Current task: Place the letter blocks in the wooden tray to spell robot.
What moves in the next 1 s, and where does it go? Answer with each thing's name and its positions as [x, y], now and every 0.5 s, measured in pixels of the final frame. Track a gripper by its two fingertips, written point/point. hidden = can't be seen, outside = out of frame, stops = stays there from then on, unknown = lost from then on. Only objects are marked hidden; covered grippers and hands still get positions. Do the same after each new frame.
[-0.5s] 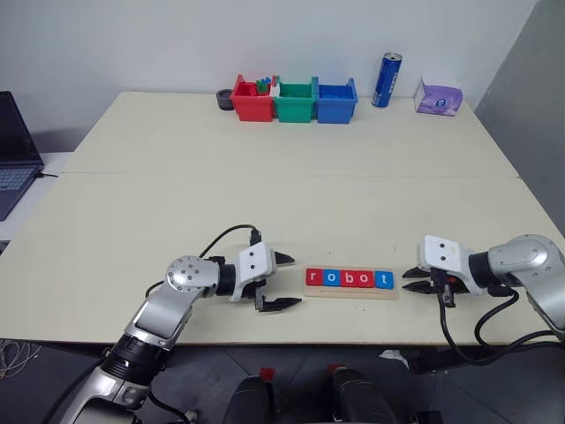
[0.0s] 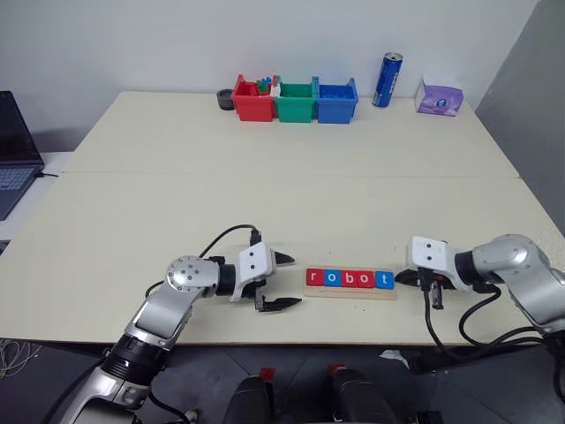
right gripper: [395, 278]/[395, 281] [397, 271]/[397, 286] [399, 263]/[398, 291]

